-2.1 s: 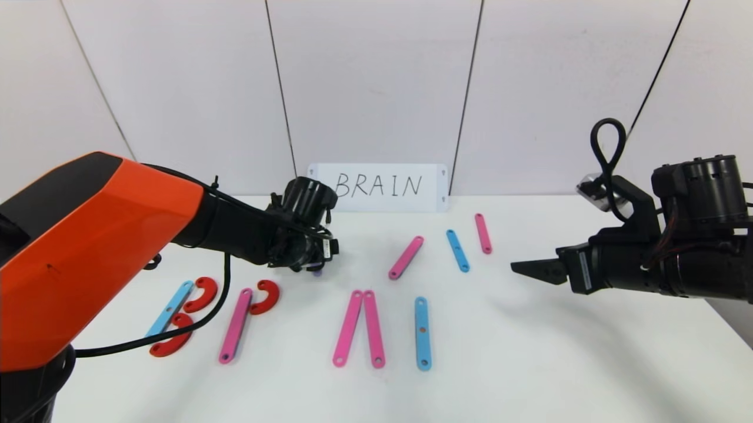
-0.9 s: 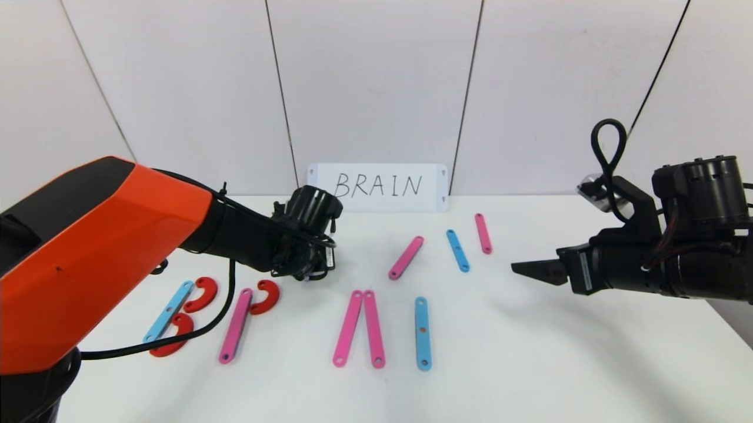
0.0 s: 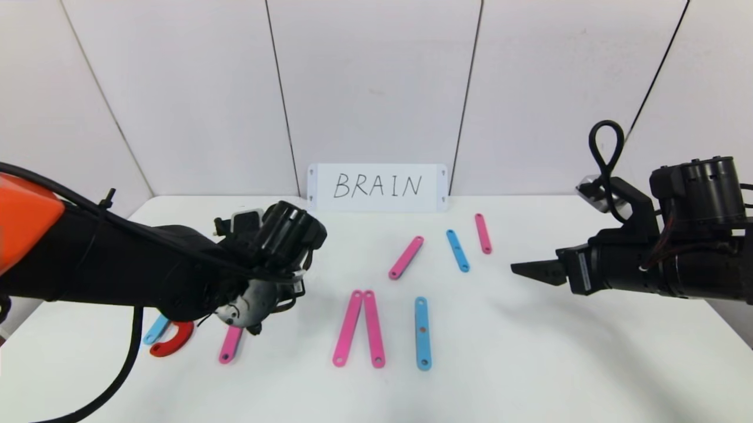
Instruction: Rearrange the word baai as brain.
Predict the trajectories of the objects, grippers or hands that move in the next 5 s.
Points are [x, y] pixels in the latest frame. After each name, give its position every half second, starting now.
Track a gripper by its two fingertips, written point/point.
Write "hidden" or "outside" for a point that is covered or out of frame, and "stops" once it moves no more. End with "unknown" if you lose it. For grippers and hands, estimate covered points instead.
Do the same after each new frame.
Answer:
robot's left gripper: [263, 282]/[272, 280] [257, 313]/[266, 310] [259, 324]/[268, 321] [253, 328]/[261, 324] [252, 329]/[261, 326] [239, 336]/[278, 319] [233, 337]/[293, 312] [233, 320]/[296, 299] [247, 260]/[304, 259] [243, 205]/[292, 202] [232, 189]/[280, 186]
robot's right gripper: [520, 265]/[562, 253] [519, 266]/[561, 254] [519, 266]/[561, 255] [518, 266]/[561, 255] [518, 266]/[561, 255] [518, 268]/[560, 256] [518, 268]/[561, 255] [519, 263]/[561, 251] [519, 261]/[561, 249] [518, 261]/[561, 249] [512, 248]/[556, 237]

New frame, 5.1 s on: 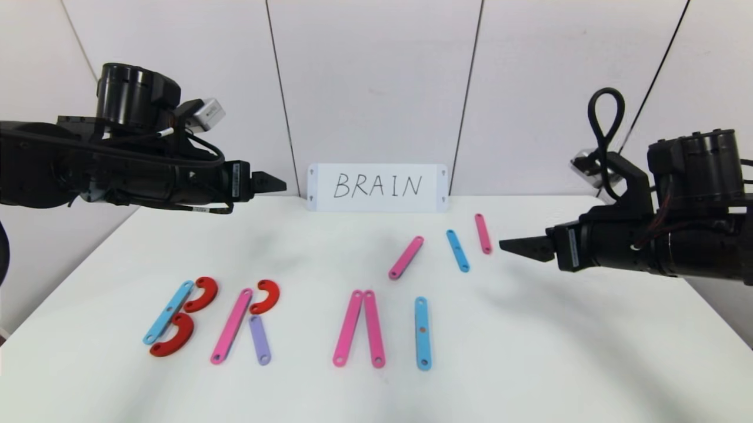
long pink strip: [406, 257] [406, 257] [406, 257] [406, 257] [405, 257] [404, 256] [406, 252] [423, 250] [451, 272] [470, 308] [474, 318]
robot's left gripper: [232, 190]/[280, 187] [208, 179]/[257, 174] stops
robot's right gripper: [509, 243]/[553, 233] [450, 221]/[499, 212] [404, 232]/[450, 224] [388, 240]/[433, 237] [385, 253]/[428, 248] [399, 251]/[414, 250] [404, 250]/[411, 249] [418, 238]/[426, 237] [457, 275]/[465, 275] [469, 306]/[478, 307] [473, 310]/[481, 310]

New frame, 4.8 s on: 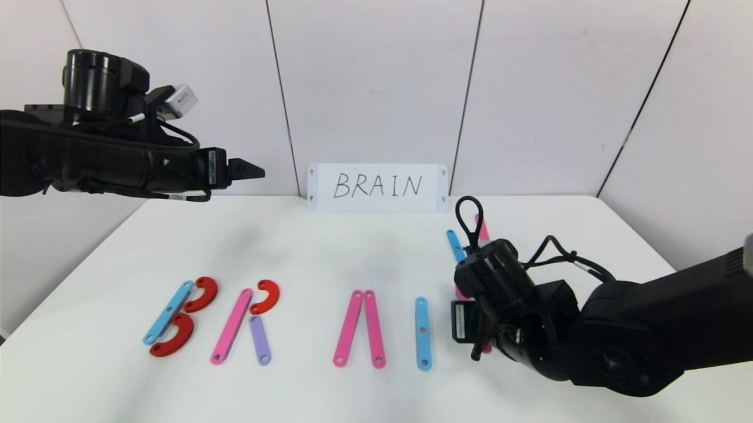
long blue strip: [458, 250] [458, 250] [458, 250] [458, 250] [458, 250] [458, 250] [458, 250] [461, 253] [469, 259] [478, 266] [488, 278]
robot's right gripper: [472, 310]/[480, 311] [471, 309]/[480, 310] [461, 309]/[493, 311] [452, 278]/[506, 281] [444, 250]/[492, 245] [433, 245]/[477, 240] [434, 249]/[473, 244] [451, 249]/[460, 248] [454, 246]/[460, 245] [470, 250]/[476, 249] [494, 278]/[500, 275]

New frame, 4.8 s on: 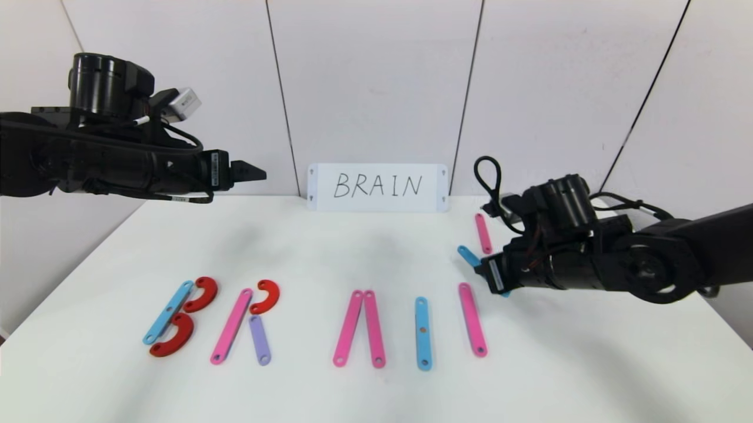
long blue strip: [484, 270] [494, 289] [498, 301] [498, 307] stops
robot's right gripper: [486, 271]/[491, 269] [498, 290]/[504, 287] [499, 298]/[505, 296] [500, 304]/[505, 302] [496, 306]/[507, 301] [485, 311]/[523, 294] [486, 279]/[529, 267] [472, 239]/[514, 233] [464, 235]/[503, 230] [469, 238]/[495, 234] [484, 237]/[489, 236]

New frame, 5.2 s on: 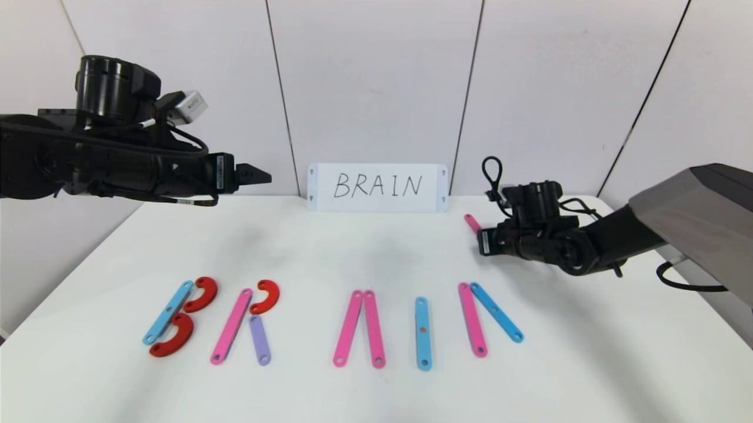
long pink strip: [481, 234] [491, 247] [499, 264] [506, 279] [513, 296] [517, 305] stops
robot's left gripper: [217, 183]/[265, 179] [217, 183]/[266, 179] [217, 183]/[266, 179] [217, 183]/[265, 178] [217, 183]/[266, 178] [218, 183]/[266, 179] [218, 183]/[267, 179] [220, 186]/[269, 182] [202, 202]/[254, 206] [134, 254]/[195, 269] [14, 342]/[85, 376]
robot's right gripper: [485, 238]/[491, 237] [494, 252]/[500, 251] [502, 269]/[509, 269] [511, 284]/[518, 284] [518, 299]/[525, 299] [520, 308]/[528, 309] [509, 302]/[547, 307] [505, 273]/[558, 277] [523, 252]/[569, 245] [606, 265]/[659, 255] outside

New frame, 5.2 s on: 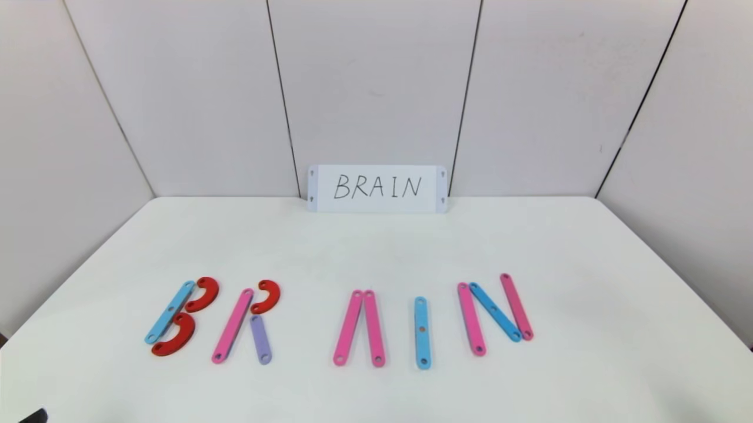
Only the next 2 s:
robot's left gripper: outside/[30, 420] outside outside outside outside

